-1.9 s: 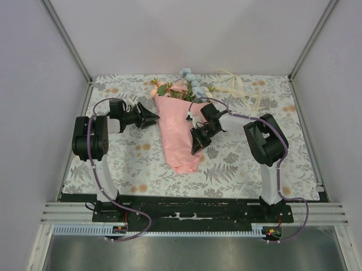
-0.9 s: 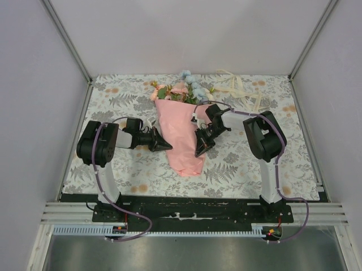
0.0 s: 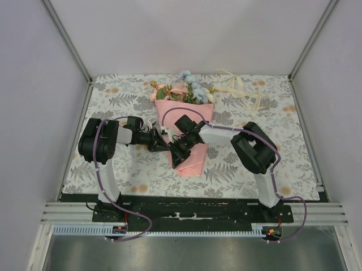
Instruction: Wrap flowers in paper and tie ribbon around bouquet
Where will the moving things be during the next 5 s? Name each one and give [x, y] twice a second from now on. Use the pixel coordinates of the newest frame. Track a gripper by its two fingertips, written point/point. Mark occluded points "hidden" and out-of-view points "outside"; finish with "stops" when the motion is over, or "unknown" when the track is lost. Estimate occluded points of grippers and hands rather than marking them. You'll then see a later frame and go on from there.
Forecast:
pink wrapping paper: [186, 134] [186, 134] [186, 134] [187, 136] [186, 136] [186, 138] [186, 138] [186, 138] [186, 138] [179, 130] [170, 117]
pink and blue flowers: [184, 92] [184, 92] [184, 92] [185, 93] [185, 93] [185, 94] [185, 94] [186, 94] [186, 94] [187, 90] [190, 82]
robot's left gripper: [171, 149]/[171, 149] [170, 135]/[170, 135] [163, 116]/[163, 116] [158, 112]/[158, 111] [175, 147]/[177, 146] [175, 160]/[176, 160] [180, 166]/[181, 166] [175, 166]/[177, 165] [193, 165]/[194, 165] [179, 161]/[181, 161] [162, 134]/[165, 136]
robot's right gripper: [174, 167]/[174, 166] [174, 168]/[174, 168] [174, 169]/[174, 168] [175, 172]/[175, 172] [183, 157]/[185, 156] [197, 165]/[197, 164] [197, 164]/[197, 164] [201, 161]/[202, 161] [200, 160]/[201, 160] [196, 152]/[199, 154] [216, 115]/[219, 116]

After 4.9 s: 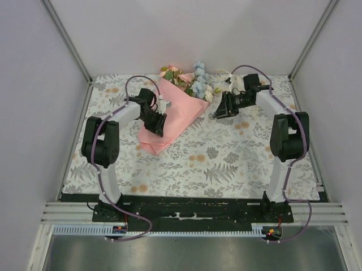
pink wrapping paper: [170, 117] [170, 117] [166, 114] [162, 111] [159, 111] [156, 107] [152, 102] [149, 102] stops
robot's left gripper: [160, 135]/[163, 136] [169, 136]/[172, 139] [155, 119]/[159, 122] [157, 106]/[163, 110] [156, 95]/[163, 100] [155, 96]/[163, 101] [156, 99]/[166, 105] [156, 101]/[166, 107] [157, 101]/[167, 107] [149, 103]/[156, 105] [145, 103]/[152, 103]
robot's right gripper: [213, 117]/[216, 118] [237, 103]/[242, 102] [255, 100]/[262, 99] [253, 98]/[262, 97] [248, 112]/[257, 112] [251, 110]/[251, 110] [252, 108]/[261, 109] [254, 118]/[258, 119] [254, 122]/[254, 122] [230, 104]/[233, 104] [165, 113]/[169, 113]

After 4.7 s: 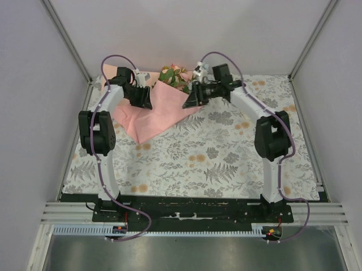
pink wrapping paper: [149, 105] [149, 104] [148, 103] [148, 102] [158, 108] [162, 110] stops
robot's left gripper: [147, 107]/[153, 108] [115, 88]/[125, 85] [102, 100]/[113, 94] [124, 93]/[124, 93] [147, 111]/[147, 111] [152, 124]/[154, 125] [151, 122]/[157, 125] stops
robot's right gripper: [184, 107]/[188, 106] [159, 120]/[164, 119] [159, 120]/[164, 118] [155, 117]/[161, 115] [153, 118]/[157, 118] [173, 107]/[179, 109] [248, 99]/[258, 99] [257, 105]/[265, 105] [256, 104]/[262, 104] [256, 103]/[262, 103] [252, 107]/[252, 107]

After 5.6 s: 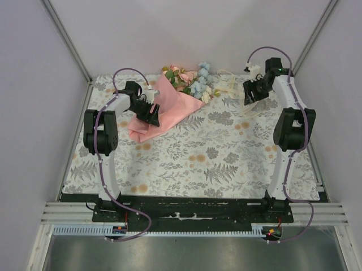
cream ribbon: [239, 94] [239, 94] [238, 94] [234, 96] [226, 102] [215, 112] [204, 123] [194, 132] stops
robot's left gripper: [151, 122]/[159, 126] [151, 122]/[159, 126] [151, 122]/[159, 126] [151, 122]/[159, 126] [151, 122]/[159, 126] [151, 122]/[159, 126] [150, 122]/[160, 128] [152, 120]/[163, 131] [160, 115]/[171, 126] [168, 117]/[174, 124] [170, 121]/[170, 121]
robot's right gripper: [245, 104]/[253, 101] [235, 114]/[240, 107] [238, 114]/[241, 108] [238, 114]/[238, 114] [165, 142]/[165, 142] [172, 127]/[172, 114] [196, 126]/[199, 120] [207, 122]/[212, 119] [208, 121]/[213, 119] [208, 124]/[213, 122] [198, 140]/[201, 133]

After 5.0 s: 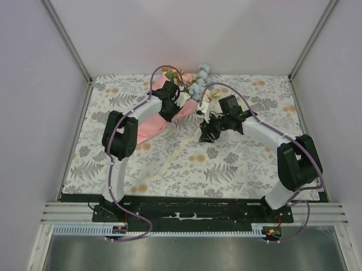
pink wrapping paper: [162, 111] [162, 115] [161, 116] [162, 115] [162, 114] [164, 112] [167, 109] [170, 114] [174, 118] [178, 123] [178, 121]
pink and blue flowers: [190, 84] [190, 85] [189, 85] [189, 84] [189, 83] [191, 82] [192, 81] [195, 84] [198, 87] [202, 90] [202, 88]
cream ribbon: [194, 132] [194, 132] [194, 132] [194, 132] [194, 132] [194, 131] [194, 130] [186, 126] [179, 123] [172, 119] [171, 119]
robot's left gripper: [170, 121]/[170, 121] [173, 125]/[173, 125] [173, 126]/[173, 126] [174, 125]/[174, 125] [165, 121]/[172, 125] [131, 150]/[134, 160] [130, 173]/[130, 183] [124, 157]/[124, 157] [108, 122]/[108, 122] [75, 117]/[75, 117] [78, 112]/[92, 119]
robot's right gripper: [200, 140]/[202, 133] [193, 124]/[195, 109] [182, 122]/[180, 109] [181, 121]/[178, 113] [180, 114]/[180, 114] [182, 110]/[182, 110] [184, 107]/[184, 107] [189, 117]/[189, 117] [201, 122]/[201, 122] [200, 119]/[200, 119] [199, 115]/[199, 115]

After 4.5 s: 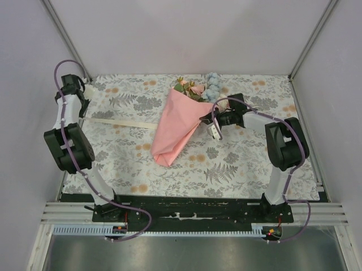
cream ribbon: [171, 119] [171, 119] [171, 120] [171, 120] [171, 120] [171, 120] [171, 120] [172, 120] [176, 120] [186, 122] [190, 123]
robot's left gripper: [76, 117]/[76, 117] [77, 113]/[90, 119] [183, 100]/[193, 109] [192, 113]/[201, 120] [195, 117]/[200, 122] [196, 119]/[196, 119] [195, 116]/[195, 116] stops
robot's right gripper: [200, 119]/[200, 119] [199, 115]/[199, 115] [199, 115]/[199, 115] [199, 115]/[199, 115] [198, 115]/[198, 115] [209, 113]/[207, 100] [235, 97]/[239, 88] [231, 117]/[238, 113] [237, 131]/[237, 131] [246, 145]/[246, 145] [253, 145]/[255, 138]

